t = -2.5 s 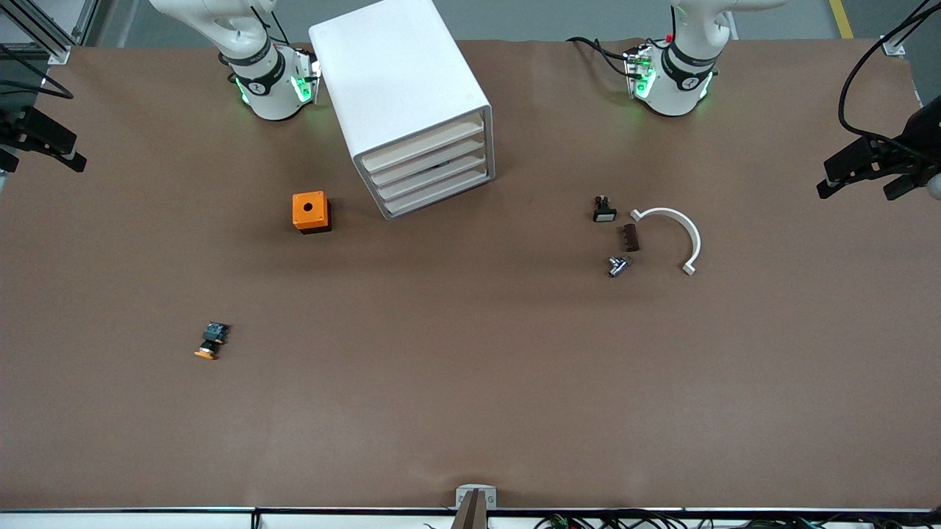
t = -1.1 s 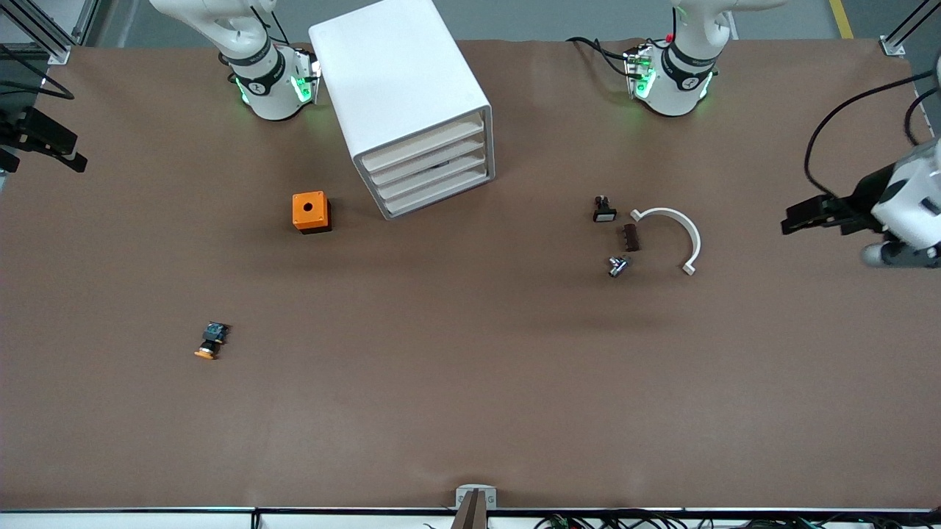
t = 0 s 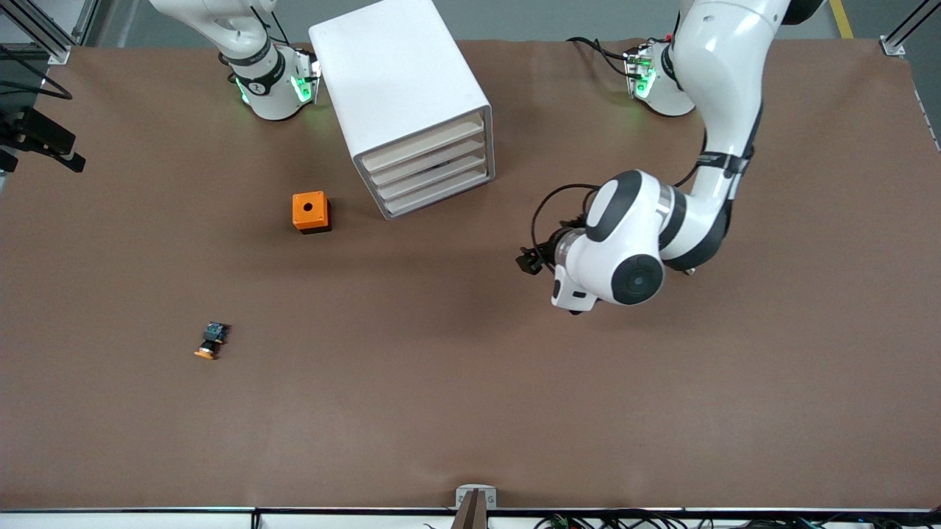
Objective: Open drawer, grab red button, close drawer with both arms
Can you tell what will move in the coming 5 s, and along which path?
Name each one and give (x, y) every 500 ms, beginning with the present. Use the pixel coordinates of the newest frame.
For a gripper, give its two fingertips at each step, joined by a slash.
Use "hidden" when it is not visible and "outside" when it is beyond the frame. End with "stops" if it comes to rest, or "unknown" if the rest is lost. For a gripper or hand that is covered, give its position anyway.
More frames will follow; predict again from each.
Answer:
white drawer: (406, 100) (406, 100) (406, 100) (406, 100) (406, 100) (406, 100) (406, 100) (412, 115) (420, 134) (428, 154) (434, 170)
robot's left gripper: (523, 250)/(559, 225) (493, 244)/(507, 205) (490, 207)/(491, 173) (473, 189)/(474, 162) (465, 177)/(466, 159) (457, 159)/(457, 144) (457, 144)/(457, 136) (459, 138)/(459, 135) (467, 154)/(467, 151) (478, 176)/(478, 174) (489, 198)/(489, 194)
robot's right gripper: (19, 167)/(82, 168) (17, 167)/(81, 167) (10, 165)/(75, 166) (10, 169)/(73, 170) (35, 194)/(94, 195) (45, 215)/(99, 219) (61, 227)/(114, 232) (108, 224)/(156, 241) (186, 202)/(229, 230) (308, 157)/(344, 193) (407, 146)/(437, 180)

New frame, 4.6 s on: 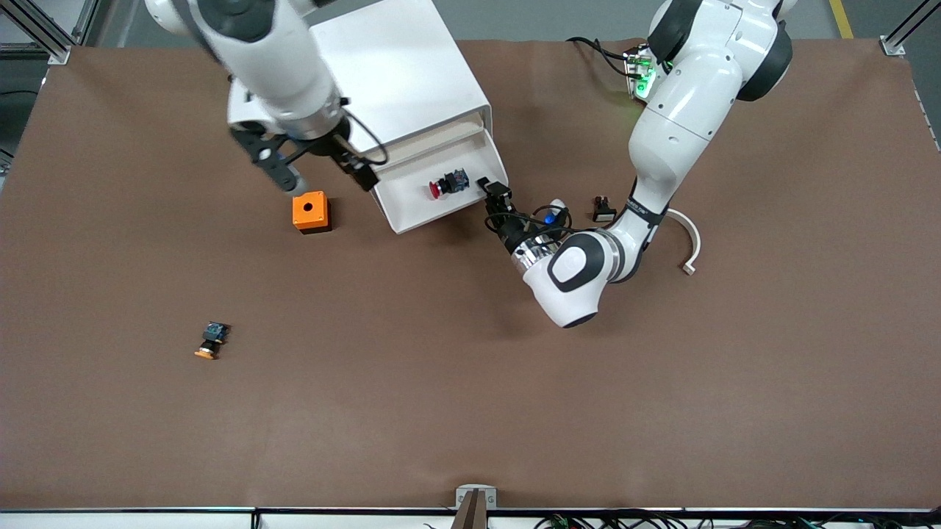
white drawer: (429, 157) (434, 173) (440, 187) (444, 200) stops
red push button: (448, 184) (454, 201) (459, 217) (463, 232) (465, 235) (465, 235) (456, 239) (413, 259) (370, 280) (295, 337) (263, 360)
robot's left gripper: (480, 180)/(480, 177) (490, 200)/(490, 195) (488, 218)/(495, 196) (494, 236)/(508, 203) (495, 242)/(502, 211) (499, 246)/(499, 220) (512, 261)/(516, 233) (513, 270)/(532, 233) (524, 294)/(551, 261) (500, 325)/(532, 299) (481, 316)/(518, 295)
robot's right gripper: (329, 149)/(365, 185) (415, 149)/(445, 183) (442, 175)/(468, 207) (448, 192)/(473, 223) (450, 215)/(473, 248) (456, 221)/(478, 252) (469, 223)/(481, 240) (465, 224)/(477, 237) (372, 266)/(391, 275) (287, 322)/(306, 327) (264, 344)/(281, 349)

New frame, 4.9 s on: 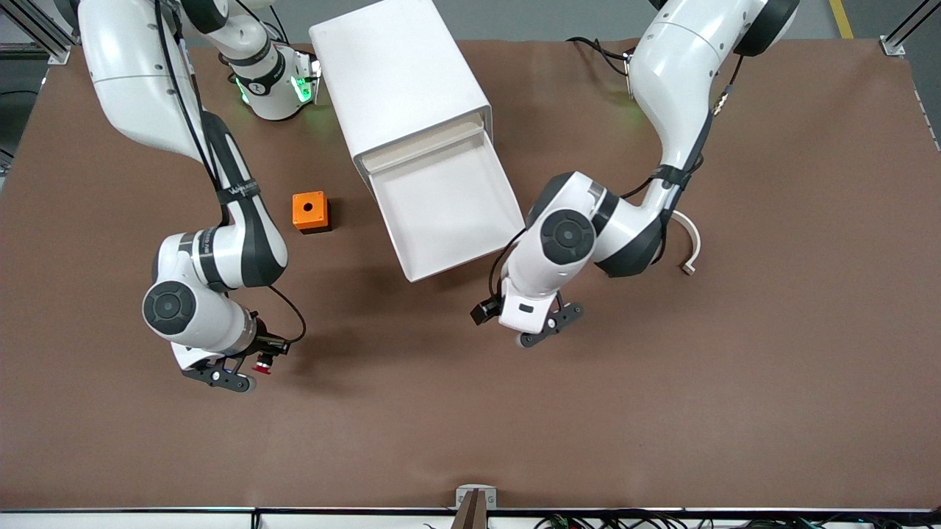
white drawer: (445, 203) (445, 203) (440, 190) (430, 162) (421, 139) (410, 110) (406, 100) stops
red push button: (265, 360) (248, 361) (249, 358) (254, 353) (247, 349) stops
robot's left gripper: (483, 318)/(519, 297) (463, 293)/(500, 276) (445, 264)/(482, 247) (431, 236)/(466, 219) (418, 219)/(452, 200) (410, 201)/(442, 180) (407, 194)/(437, 170) (407, 194)/(437, 171) (411, 212)/(440, 187) (447, 259)/(480, 231) (543, 260)/(579, 229)
robot's right gripper: (265, 343)/(282, 348) (247, 348)/(263, 352) (248, 344)/(263, 349) (253, 339)/(269, 344) (234, 336)/(258, 342) (227, 338)/(263, 346) (184, 317)/(227, 322) (103, 261)/(154, 265) (73, 224)/(131, 228) (70, 223)/(127, 227) (45, 220)/(107, 222)

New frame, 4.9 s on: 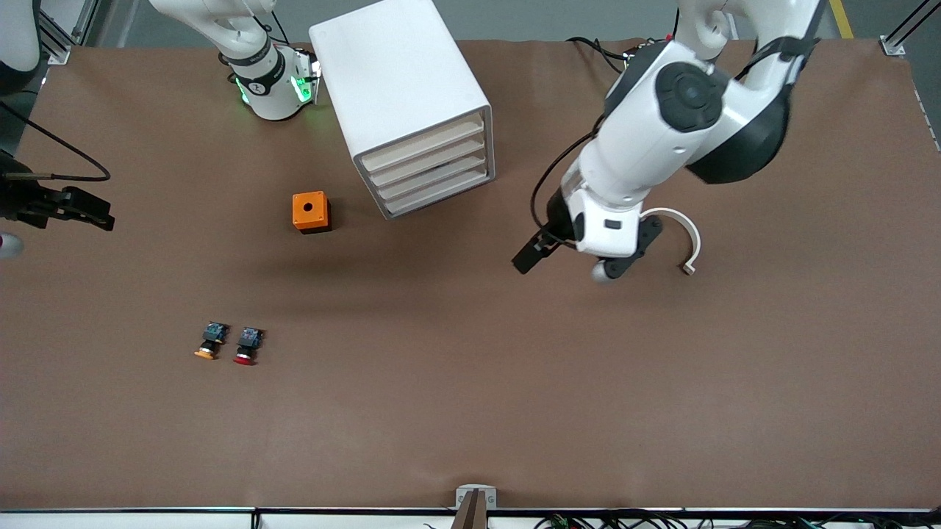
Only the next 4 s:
robot's left gripper: (520, 268)/(554, 236) (645, 249)/(687, 224) (718, 238)/(767, 224) (757, 220)/(810, 213) (768, 203)/(821, 200) (772, 201)/(825, 198) (776, 200)/(831, 200) (788, 200)/(847, 200) (787, 199)/(847, 199)
robot's right gripper: (49, 223)/(110, 225) (42, 205)/(104, 207) (26, 183)/(90, 185) (21, 166)/(84, 170) (29, 163)/(88, 166) (24, 167)/(84, 169) (22, 166)/(83, 169) (25, 164)/(85, 167) (34, 159)/(94, 161)

